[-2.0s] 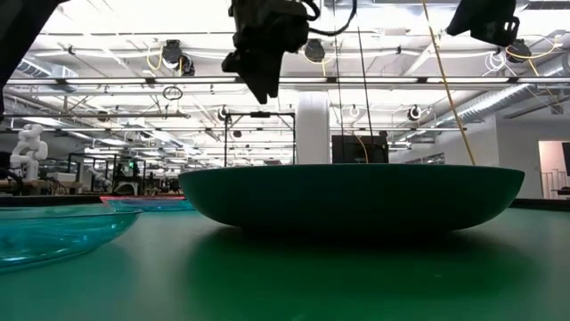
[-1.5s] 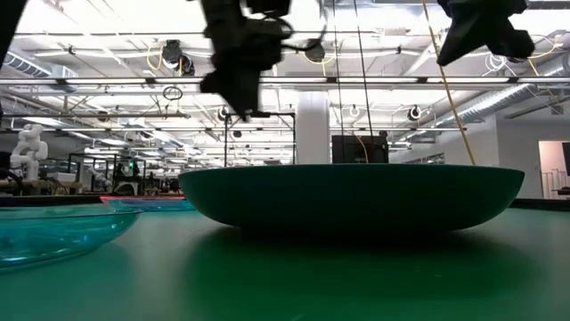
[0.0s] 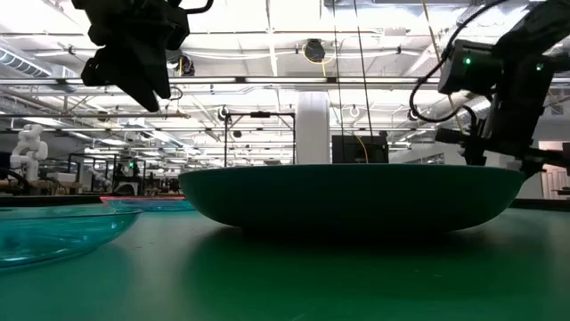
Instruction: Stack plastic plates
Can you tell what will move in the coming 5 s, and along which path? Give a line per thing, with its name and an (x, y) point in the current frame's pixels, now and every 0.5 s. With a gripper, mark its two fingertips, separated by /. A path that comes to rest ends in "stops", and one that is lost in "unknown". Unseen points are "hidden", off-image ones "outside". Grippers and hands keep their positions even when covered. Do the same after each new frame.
translucent blue plastic plate: hidden hidden hidden (379, 161) (364, 106) (359, 58) (357, 32) (348, 49) (341, 103) (345, 153) (349, 172)
robot's left gripper: (157, 112)/(168, 98) (158, 113)/(170, 100) (159, 115)/(167, 104) (121, 127)/(128, 119) (117, 121)/(126, 112) (78, 120)/(91, 112) (102, 101)/(114, 89) (114, 96)/(126, 84) (111, 107)/(124, 100) (120, 109)/(132, 103) (117, 109)/(131, 102)
robot's right gripper: (469, 185)/(488, 189) (466, 191)/(482, 196) (469, 192)/(471, 193) (427, 164)/(427, 164) (406, 110)/(406, 110) (400, 57)/(400, 57) (409, 47)/(409, 47) (410, 79)/(410, 79) (407, 123)/(407, 123) (406, 150)/(406, 150) (410, 155)/(413, 158)

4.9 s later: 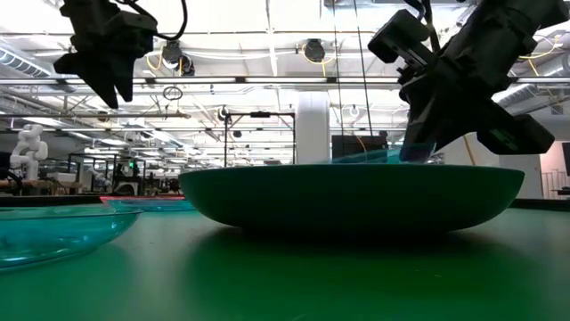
translucent blue plastic plate: (157, 204) (157, 204) (157, 204) (157, 204) (157, 204) (157, 204) (161, 204) (173, 203) (191, 167) (215, 86) (240, 31)
robot's left gripper: (118, 109)/(131, 102) (115, 110)/(131, 102) (94, 117)/(112, 112) (130, 144)/(149, 137) (116, 180)/(136, 173) (109, 200)/(123, 196) (111, 209)/(125, 204) (141, 200)/(141, 200) (162, 168)/(162, 168) (181, 94)/(181, 94) (191, 48)/(191, 48)
robot's right gripper: (410, 155)/(413, 157) (406, 152)/(417, 161) (406, 109)/(421, 124) (421, 95)/(433, 109) (423, 97)/(435, 111) (424, 99)/(436, 113) (424, 99)/(436, 113) (424, 99)/(436, 113) (424, 99)/(436, 113) (424, 99)/(436, 113) (412, 67)/(423, 84)

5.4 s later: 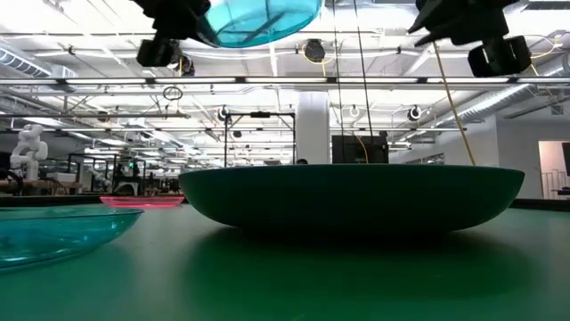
translucent blue plastic plate: (258, 12) (286, 52) (313, 93) (330, 117) hidden hidden hidden hidden hidden hidden hidden
translucent blue plastic plate: (32, 235) (32, 235) (32, 235) (32, 235) (32, 235) (32, 235) (32, 235) (32, 235) (34, 236) (37, 237) (50, 222)
robot's left gripper: (219, 44)/(219, 44) (237, 75)/(237, 75) (263, 111)/(263, 111) (260, 140)/(260, 140) (255, 147)/(266, 135) (169, 130)/(175, 116) (102, 152)/(95, 133) (71, 163)/(55, 152) (21, 177)/outside (13, 234)/outside (11, 226)/(9, 225)
robot's right gripper: (416, 33)/(420, 42) (416, 20)/(416, 21) (416, 21)/(417, 22) (417, 22)/(417, 22) (418, 24)/(418, 25) (420, 25)/(420, 26) (420, 25)/(420, 26) (420, 26)/(420, 26) (431, 29)/(432, 29) stops

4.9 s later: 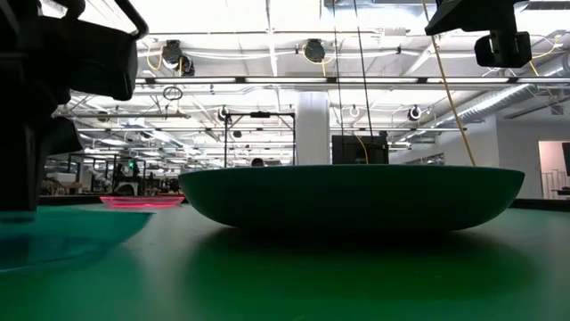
translucent blue plastic plate: (39, 237) (95, 160) (151, 83) (207, 5) (229, 25) (252, 44) (274, 63) (272, 67) (277, 70) (284, 71) (305, 61)
robot's left gripper: (12, 229)/(8, 228) outside (86, 105)/(86, 104) (181, 54)/(181, 53) (239, 52)/(240, 51) (246, 69)/(246, 69) (232, 86)/(233, 85) (230, 88)/(231, 87) (237, 81)/(237, 80) (239, 79)/(239, 79) (233, 78)/(249, 47)
robot's right gripper: (431, 29)/(432, 29) (431, 28)/(431, 29) (422, 23)/(422, 24) (401, 12)/(401, 13) outside outside/(371, 23) (341, 51)/(355, 65) (341, 64)/(343, 66) (343, 68)/(345, 69) (339, 71)/(340, 72) (353, 58)/(353, 58)

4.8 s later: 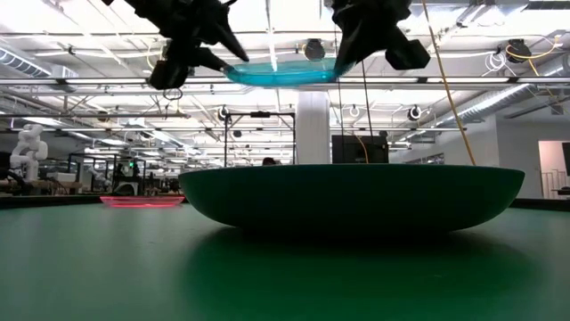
translucent blue plastic plate: (289, 72) (328, 44) (334, 100) (344, 145) (349, 163) hidden hidden hidden hidden hidden hidden
robot's left gripper: (241, 74)/(248, 60) (220, 62)/(235, 26) (208, 75)/(224, 42) (209, 77)/(225, 45) (208, 85)/(224, 57) (218, 125)/(237, 102) (223, 163)/(246, 147) (232, 178)/(254, 163) (237, 189)/(260, 176) (240, 202)/(264, 188) (258, 204)/(264, 200)
robot's right gripper: (344, 69)/(345, 69) (379, 44)/(379, 44) (384, 83)/(384, 83) (385, 128)/(385, 129) (389, 134)/(396, 140) (384, 69)/(391, 81) (403, 42)/(405, 49) (414, 33)/(412, 40) (412, 36)/(410, 42) (405, 36)/(405, 41) (405, 36)/(406, 42)

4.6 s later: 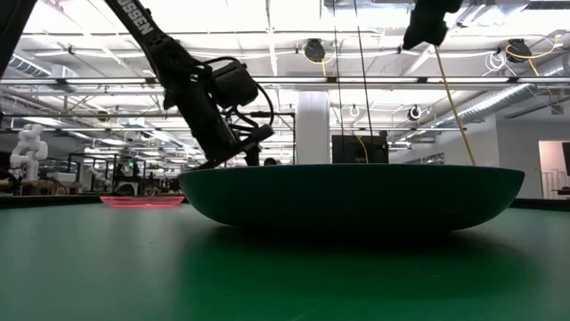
translucent pink plastic plate: hidden hidden hidden (317, 68) (293, 37) (269, 6) (314, 80) (348, 143) (344, 160) (342, 170) hidden
robot's left gripper: (242, 205)/(265, 191) (263, 201)/(265, 199) (285, 158)/(285, 157) (274, 91)/(274, 91) (248, 40)/(248, 40) (223, 30)/(223, 30) (262, 79)/(262, 78) (272, 137)/(273, 137) (272, 152)/(273, 151) (263, 163)/(275, 157) (264, 115)/(273, 109)
robot's right gripper: (406, 36)/(405, 42) (404, 34)/(405, 40) (400, 7)/(403, 16) outside outside outside outside outside stops

